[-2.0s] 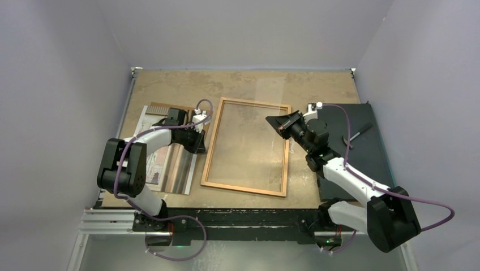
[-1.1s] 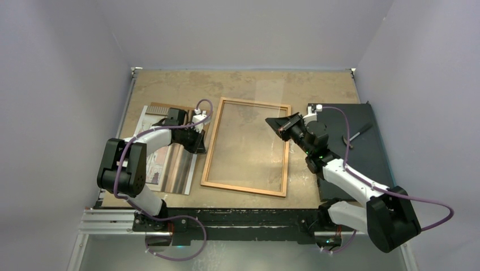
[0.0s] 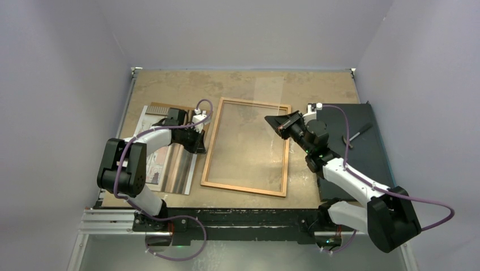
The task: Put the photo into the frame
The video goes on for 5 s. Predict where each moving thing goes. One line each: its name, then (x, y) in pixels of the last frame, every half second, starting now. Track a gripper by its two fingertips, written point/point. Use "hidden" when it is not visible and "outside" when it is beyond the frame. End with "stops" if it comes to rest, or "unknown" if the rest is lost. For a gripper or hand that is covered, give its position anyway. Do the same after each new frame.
clear glass pane: (247, 134) (247, 135) (247, 138) (246, 140) (245, 142) stops
robot's right gripper: (266, 117)/(266, 117) (264, 118)/(264, 118) (266, 122)/(266, 122) (265, 125)/(265, 125) (266, 126)/(266, 126) (266, 129)/(266, 129) (265, 128)/(265, 128) (265, 130)/(267, 131) (256, 128)/(269, 134) (256, 132)/(275, 137) (258, 129)/(278, 133)

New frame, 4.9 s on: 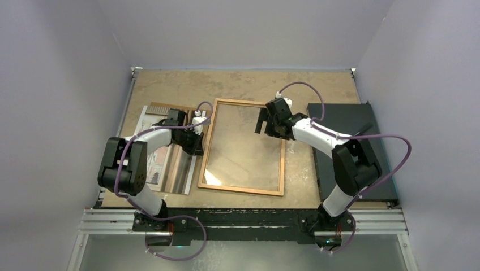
robot's left gripper: (203, 153)/(204, 154) (203, 154)/(204, 154) (204, 154)/(204, 154) (204, 154)/(204, 154) (204, 154)/(205, 154) (207, 154)/(208, 154) (207, 145)/(208, 145) (131, 109)/(140, 110) (118, 137)/(126, 138) (121, 143)/(128, 144) (128, 143)/(134, 143)
robot's right gripper: (258, 131)/(277, 135) (261, 132)/(281, 135) (262, 128)/(282, 131) (265, 130)/(285, 134) (269, 131)/(287, 136) (270, 128)/(288, 135) (273, 122)/(291, 129) (193, 120)/(214, 121) (185, 147)/(205, 146) stops

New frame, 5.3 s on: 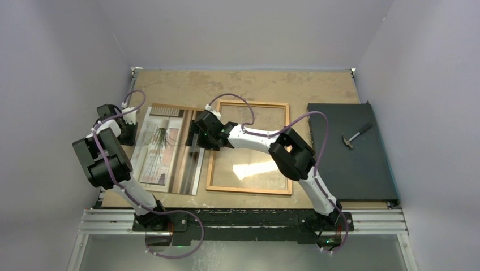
robot's right gripper: (187, 145)/(206, 148) (188, 147)/(206, 151) (185, 155)/(205, 159) (185, 149)/(204, 153) (186, 154)/(206, 157) (188, 157)/(208, 160) (183, 161)/(203, 164) (183, 161)/(203, 164) (181, 161)/(201, 164) (175, 158)/(192, 161) (182, 165)/(193, 167)

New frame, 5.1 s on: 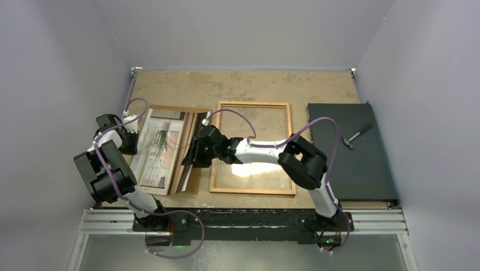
plant photo with white back: (169, 150) (178, 131) (186, 113) (188, 108) (188, 107) (185, 113) (180, 122) (181, 124) (182, 127) (182, 124) (193, 99)
robot's left gripper: (134, 152)/(137, 152) (134, 136)/(143, 137) (153, 113)/(166, 130) (158, 120)/(173, 142) (161, 123)/(174, 141) (165, 124)/(166, 124) (163, 121)/(164, 122) (166, 128)/(167, 129) (167, 130)/(167, 131) (156, 110)/(167, 125) (118, 73)/(146, 82)
robot's right gripper: (183, 164)/(190, 166) (184, 160)/(184, 160) (193, 103)/(193, 103) (196, 93)/(196, 93) (196, 90)/(196, 90) (191, 93)/(192, 94) (210, 91)/(223, 92) (212, 125)/(216, 101) (199, 131)/(199, 113) (198, 118)/(198, 118) (206, 74)/(206, 74)

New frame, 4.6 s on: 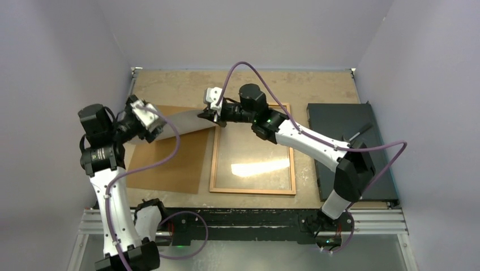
plant photo with white back: (182, 124) (194, 95) (211, 101) (207, 107) (212, 119) (226, 135) (239, 130) (251, 131) (258, 137) (259, 145) (257, 146)
robot's left gripper: (151, 103)/(166, 121) (115, 71)/(144, 80) (118, 79)/(146, 85) (128, 98)/(152, 100) (120, 110)/(144, 108) (120, 114)/(144, 113) (129, 117)/(152, 117) (145, 129)/(165, 129) (155, 131)/(175, 134) (160, 136)/(180, 141) (168, 137)/(188, 144)
robot's right gripper: (198, 114)/(198, 114) (207, 71)/(207, 71) (211, 70)/(211, 70) (202, 74)/(202, 74) (194, 93)/(194, 93) (247, 93)/(247, 93) (262, 86)/(262, 86) (268, 83)/(268, 83) (280, 89)/(280, 89) (285, 101)/(285, 101) (281, 105)/(281, 105)

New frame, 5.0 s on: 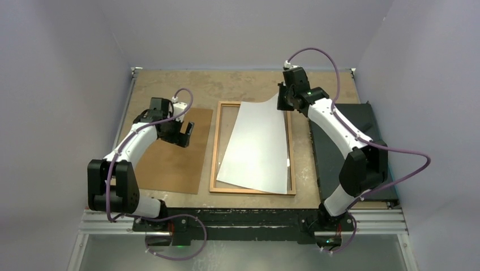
robot's left gripper: (168, 137)/(188, 144) (169, 136)/(188, 144) (168, 136)/(187, 144) (168, 136)/(187, 144) (168, 136)/(187, 144) (171, 141)/(189, 149) (176, 139)/(193, 148) (186, 141)/(201, 152) (192, 144)/(204, 155) stops
robot's right gripper: (280, 105)/(280, 105) (275, 107)/(275, 107) (272, 99)/(272, 99) (269, 107)/(269, 107) (265, 108)/(265, 108) (263, 108)/(263, 108) (270, 105)/(270, 105) (268, 110)/(268, 110) (270, 109)/(270, 109) (263, 112)/(273, 116) (269, 121)/(282, 124)

